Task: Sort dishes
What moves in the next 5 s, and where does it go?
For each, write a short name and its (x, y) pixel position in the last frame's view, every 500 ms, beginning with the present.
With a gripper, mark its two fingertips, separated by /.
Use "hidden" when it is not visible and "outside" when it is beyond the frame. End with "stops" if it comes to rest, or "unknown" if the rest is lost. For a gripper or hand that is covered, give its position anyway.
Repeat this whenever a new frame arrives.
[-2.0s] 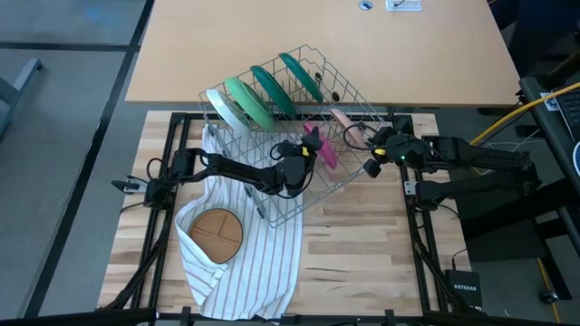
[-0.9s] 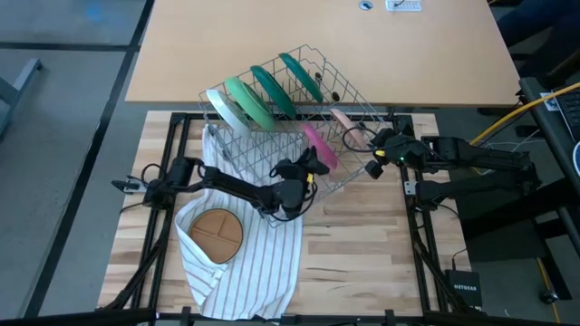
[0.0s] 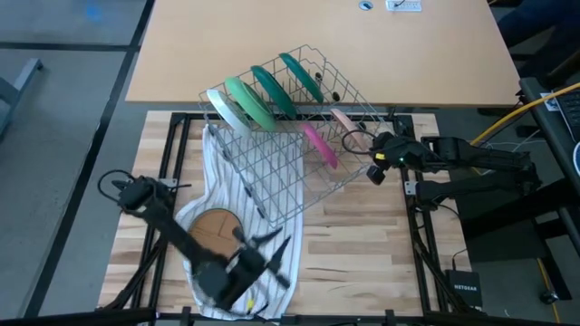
robot's left gripper: (284, 224)/(291, 230) (272, 271)/(277, 279) (254, 273)/(257, 280) (242, 249)/(248, 253) (241, 238)/(247, 241) (235, 239)/(242, 242) (233, 244)/(239, 247) (232, 249)/(238, 252) (238, 249)/(244, 252) (242, 252)/(248, 255) (246, 254)/(246, 254)
robot's right gripper: (368, 152)/(370, 149) (364, 165)/(366, 163) (343, 208)/(343, 204) (337, 244)/(338, 241) (329, 258)/(330, 255) (329, 258)/(329, 255) (327, 255)/(328, 251) stops

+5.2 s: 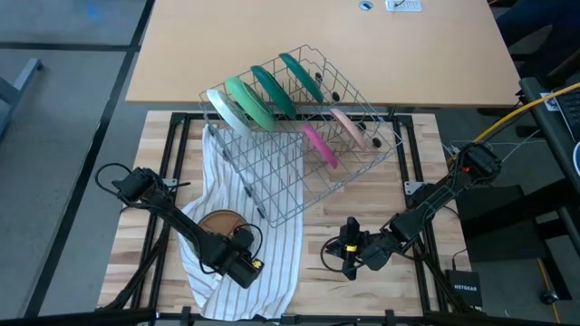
brown divided plate: (223, 237) (227, 240) (230, 243) (240, 254) (256, 231) (275, 195) (294, 179) (293, 173) (286, 166) (282, 167) (282, 173)
robot's left gripper: (248, 256)/(248, 256) (249, 259)/(249, 259) (247, 261)/(247, 261) (249, 272)/(249, 272) (258, 257)/(258, 257) (285, 213)/(285, 213) (308, 196)/(308, 196) (308, 186)/(308, 186) (295, 179)/(295, 179) (292, 178)/(292, 178) (289, 182)/(289, 182)
robot's right gripper: (326, 251)/(327, 247) (326, 251)/(327, 247) (326, 250)/(327, 247) (326, 250)/(327, 247) (326, 250)/(327, 246) (326, 247)/(326, 243) (334, 225)/(335, 221) (342, 216)/(343, 213) stops

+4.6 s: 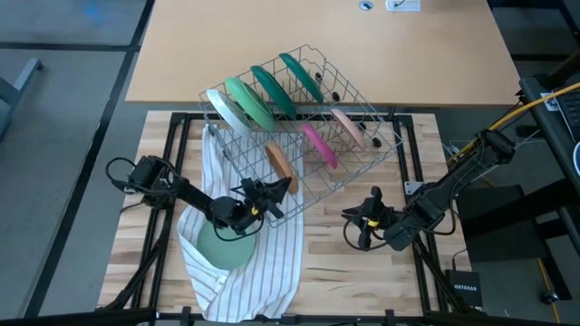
brown divided plate: (282, 168) (282, 175) (281, 182) (276, 182) (271, 179) (268, 180) (262, 183) stops
wire dish rack: (295, 132) (295, 132) (295, 134) (295, 136) (295, 137) (292, 138) (287, 141) stops
magenta plate: (320, 146) (320, 146) (319, 149) (317, 151) (316, 153) (314, 156) (309, 160) stops
pale pink plate: (349, 129) (349, 129) (348, 133) (347, 136) (347, 137) (345, 141) (342, 147) stops
robot's left gripper: (291, 178)/(291, 178) (291, 184)/(291, 184) (289, 197)/(291, 199) (282, 190)/(286, 192) (279, 183)/(282, 184) (276, 186)/(281, 188) (268, 191)/(272, 193) (268, 191)/(273, 194) stops
robot's right gripper: (342, 215)/(343, 211) (342, 215)/(343, 212) (342, 217)/(343, 213) (342, 219)/(343, 215) (342, 219)/(343, 215) (342, 222)/(344, 218) (342, 222)/(343, 218) (342, 207)/(344, 203) (340, 195)/(341, 192) (339, 196)/(340, 192) (338, 191)/(338, 188)

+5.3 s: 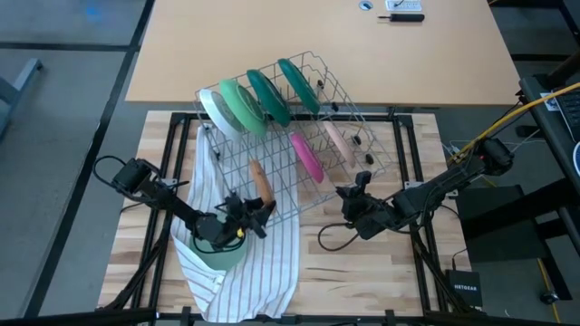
robot's left gripper: (270, 198)/(275, 204) (269, 199)/(275, 205) (271, 200)/(277, 209) (263, 192)/(270, 199) (258, 187)/(266, 192) (257, 184)/(263, 185) (263, 184)/(266, 185) (264, 185)/(265, 185) (264, 185)/(265, 185) (266, 181)/(266, 181) (264, 179)/(265, 179)

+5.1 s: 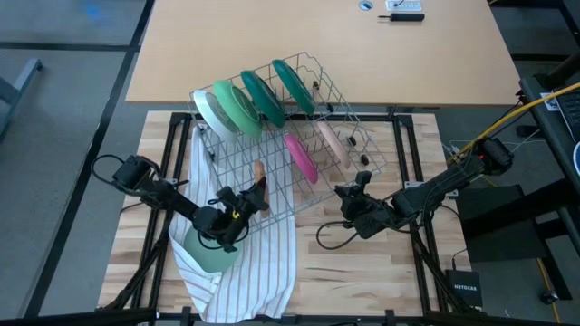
robot's left gripper: (265, 178)/(265, 178) (264, 172)/(264, 172) (265, 176)/(266, 175) (268, 170)/(269, 170) (271, 173)/(273, 173) (269, 176)/(275, 178) (267, 174)/(278, 178) (267, 169)/(277, 171) (267, 173)/(278, 179) (266, 178)/(277, 182) (259, 181)/(270, 186)

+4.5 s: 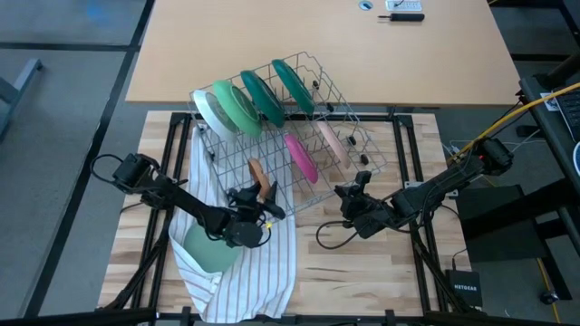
robot's left gripper: (266, 178)/(277, 182) (259, 181)/(270, 186) (257, 226)/(261, 236) (240, 264)/(242, 275) (230, 269)/(234, 280) (234, 265)/(237, 276) (222, 272)/(225, 283) (225, 269)/(229, 280) (221, 270)/(226, 280) (220, 274)/(223, 280) (221, 275)/(221, 276)
robot's right gripper: (336, 190)/(337, 188) (336, 190)/(337, 188) (336, 190)/(337, 188) (330, 199)/(330, 197) (328, 212)/(328, 209) stops

